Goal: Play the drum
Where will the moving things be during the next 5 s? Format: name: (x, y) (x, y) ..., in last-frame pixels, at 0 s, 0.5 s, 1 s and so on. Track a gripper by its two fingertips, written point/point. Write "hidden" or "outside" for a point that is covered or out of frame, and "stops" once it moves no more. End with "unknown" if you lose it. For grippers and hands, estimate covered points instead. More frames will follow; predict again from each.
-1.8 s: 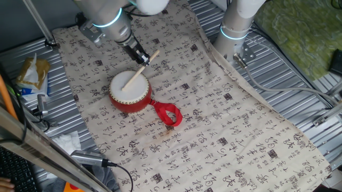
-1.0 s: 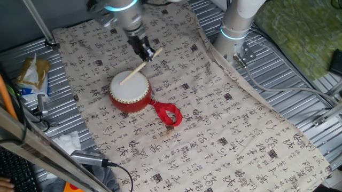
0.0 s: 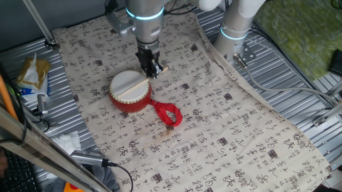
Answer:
wooden drumstick: (142, 82) (146, 92) (151, 100) (153, 104) (154, 105) (154, 106) (155, 108) (156, 110) (157, 113) (164, 128) (173, 147)
gripper: (151, 79)/(149, 77) (154, 89)/(153, 87) (159, 97)/(158, 95) (162, 104)/(161, 101) (162, 103)/(161, 101) (163, 103)/(161, 101) (163, 103)/(161, 101) (163, 103)/(161, 101) (164, 105)/(162, 103) (170, 127)/(168, 125) (180, 147)/(178, 144)

